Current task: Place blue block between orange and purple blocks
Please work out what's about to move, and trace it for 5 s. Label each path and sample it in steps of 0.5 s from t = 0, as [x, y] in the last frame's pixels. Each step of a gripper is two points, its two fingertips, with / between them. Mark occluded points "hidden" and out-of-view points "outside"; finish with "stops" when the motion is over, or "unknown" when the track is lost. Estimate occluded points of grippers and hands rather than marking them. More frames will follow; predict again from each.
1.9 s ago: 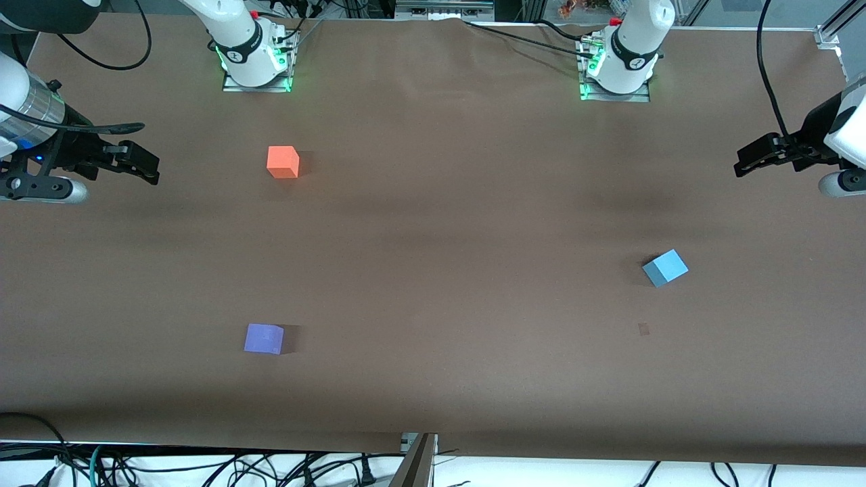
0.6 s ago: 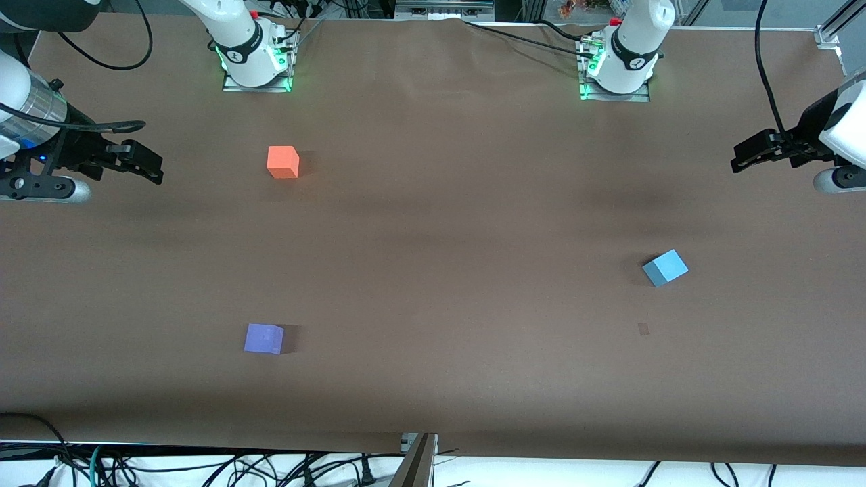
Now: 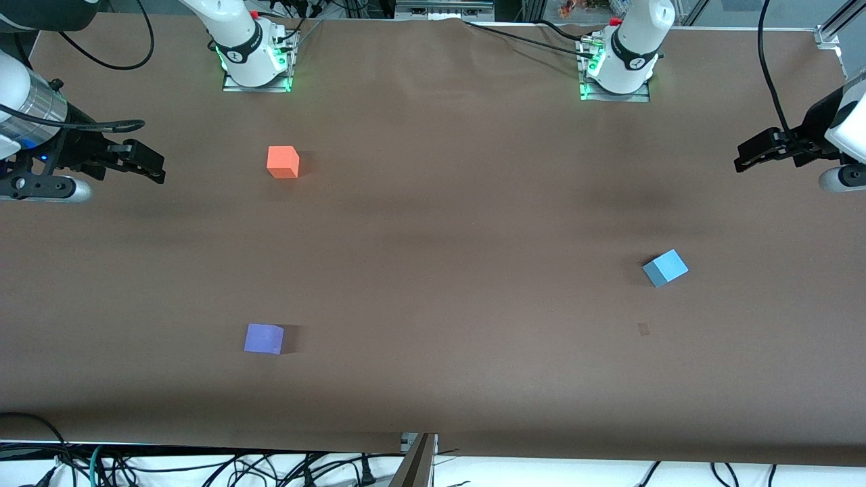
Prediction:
robot's left gripper: [737, 167]/[791, 161] [740, 167]/[794, 161] [740, 170]/[793, 164] [730, 183]/[780, 174] [685, 257]/[719, 239] [664, 283]/[694, 265] [660, 285]/[689, 266] [652, 276]/[674, 263] [610, 271]/[632, 264] [480, 246]/[506, 245] [401, 239]/[426, 240]
robot's right gripper: [106, 175]/[160, 178] [106, 175]/[160, 178] [107, 175]/[160, 178] [107, 175]/[161, 178] [102, 176]/[155, 180] [103, 179]/[156, 183] [103, 179]/[156, 183] [105, 179]/[158, 183] [107, 180]/[160, 183] [122, 194]/[173, 197] [143, 203]/[193, 204]

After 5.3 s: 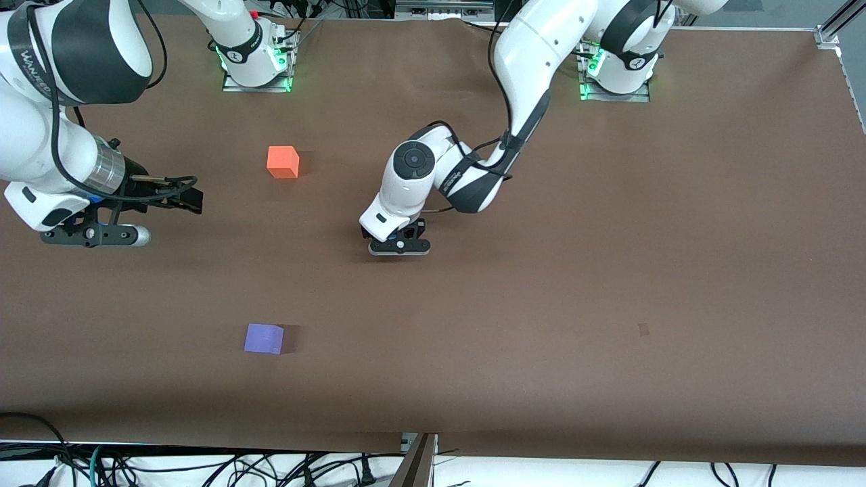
blue block: hidden hidden [386, 245] [386, 245] [386, 245] [386, 245] [383, 247] [362, 262] [313, 260] [269, 252] [269, 249]
robot's left gripper: [374, 239]/[398, 239] [368, 246]/[404, 244] [441, 260]/[482, 249] [568, 241]/[614, 228] [673, 192]/[723, 178] [685, 200]/[733, 188] [705, 204]/[752, 191] [716, 200]/[765, 186] stops
robot's right gripper: [147, 207]/[197, 208] [148, 208]/[197, 209] [168, 208]/[216, 207] [256, 230]/[300, 227] [342, 236]/[381, 233] [367, 243]/[403, 240] [368, 242]/[402, 240] [368, 251]/[391, 252] [276, 256]/[300, 259] [256, 248]/[279, 250] [238, 246]/[275, 248]

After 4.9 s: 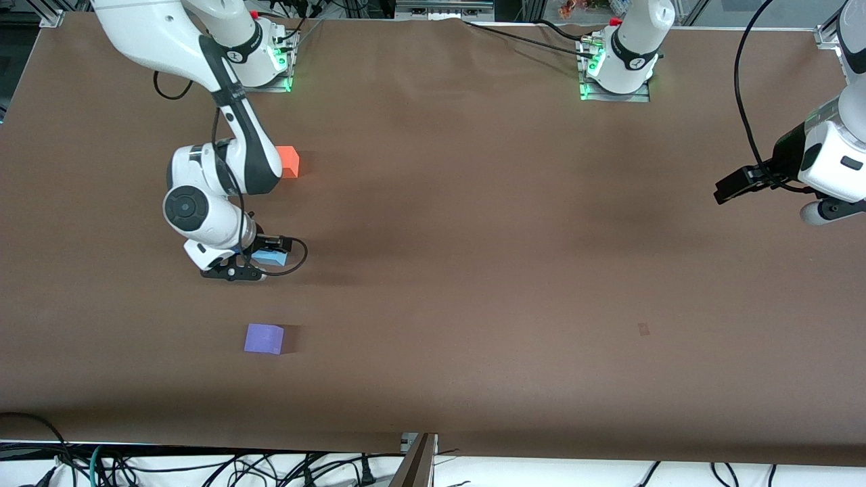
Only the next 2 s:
robot's right gripper: [249, 247]/[282, 249] [193, 244]/[236, 243] [152, 214]/[201, 214] [90, 175]/[147, 174] [97, 153]/[151, 152]

